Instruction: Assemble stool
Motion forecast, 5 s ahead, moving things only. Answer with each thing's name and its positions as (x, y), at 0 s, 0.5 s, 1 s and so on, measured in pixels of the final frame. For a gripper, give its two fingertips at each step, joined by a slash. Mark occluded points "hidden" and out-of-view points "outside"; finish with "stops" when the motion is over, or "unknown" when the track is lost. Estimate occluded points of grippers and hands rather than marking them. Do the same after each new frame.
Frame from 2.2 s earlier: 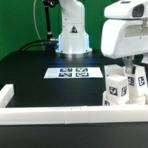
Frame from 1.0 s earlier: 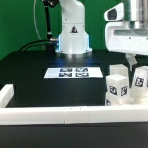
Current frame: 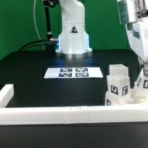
white tagged stool leg: (142, 85) (143, 85) (143, 85) (143, 85) (143, 85) (143, 85) (142, 84) (141, 85) (141, 86) (139, 87) (138, 87)
white tagged stool leg: (119, 89) (117, 90) (117, 90) (117, 90) (117, 90) (117, 90) (120, 89) (116, 88) (120, 90) (119, 89) (117, 89)
gripper: (145, 72)/outside (139, 64)/outside (136, 66)/outside (143, 69)/outside (146, 73)/outside (145, 76)/outside (146, 77)/outside (141, 76)/outside (135, 77)/outside (133, 76)/(146, 78) (134, 76)/(141, 79)

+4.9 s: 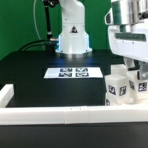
gripper: (133, 76)/(141, 79) (135, 76)/(138, 79) (139, 75)/(136, 78) (138, 64)/(147, 67) (132, 65)/outside (129, 65)/outside (131, 67)/outside (133, 72)/outside (133, 81)/outside (135, 80)/outside (136, 78)/outside

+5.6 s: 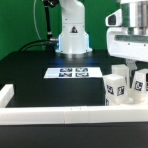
white tagged stool leg: (141, 86) (142, 87) (143, 88) (142, 88) (136, 86) stops
white tagged stool leg: (116, 89) (116, 88) (116, 86) (115, 84) (109, 86) (108, 86) stops
white tagged stool leg: (120, 79) (122, 78) (123, 77) (125, 75) (117, 78) (116, 78) stops
round white stool seat: (126, 100) (126, 99) (126, 98) (126, 96) (121, 98) (119, 98) stops
gripper: (137, 78)/outside (143, 78)/(146, 82) (146, 76)/(144, 81) outside/(145, 82) outside/(147, 81) (147, 67)/outside (140, 67)/outside (130, 69)/outside (131, 70)/outside (128, 69)/(146, 67) (130, 80)/(142, 76)

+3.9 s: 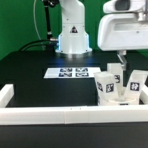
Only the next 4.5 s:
white tagged stool leg: (135, 86) (135, 86) (135, 86) (135, 86) (132, 87) (127, 87) (120, 88) (115, 89) stops
white tagged stool leg: (107, 86) (107, 86) (107, 86) (107, 85) (109, 79) (111, 77) (115, 78) (121, 79) stops
white tagged stool leg: (115, 78) (115, 78) (115, 78) (118, 78) (130, 77) (138, 78) (142, 82) (143, 87) stops
round white stool seat: (119, 98) (119, 98) (119, 98) (119, 98) (122, 96) (124, 96) (125, 97) (126, 100) stops
gripper: (128, 70)/outside (129, 69)/outside (130, 78)/(143, 74) (131, 81)/(142, 78) (129, 79)/(141, 79) (121, 79)/(136, 80) (115, 80)/(129, 83) (112, 81)/(121, 84) (108, 79)/(125, 86) (101, 54)/(120, 55)

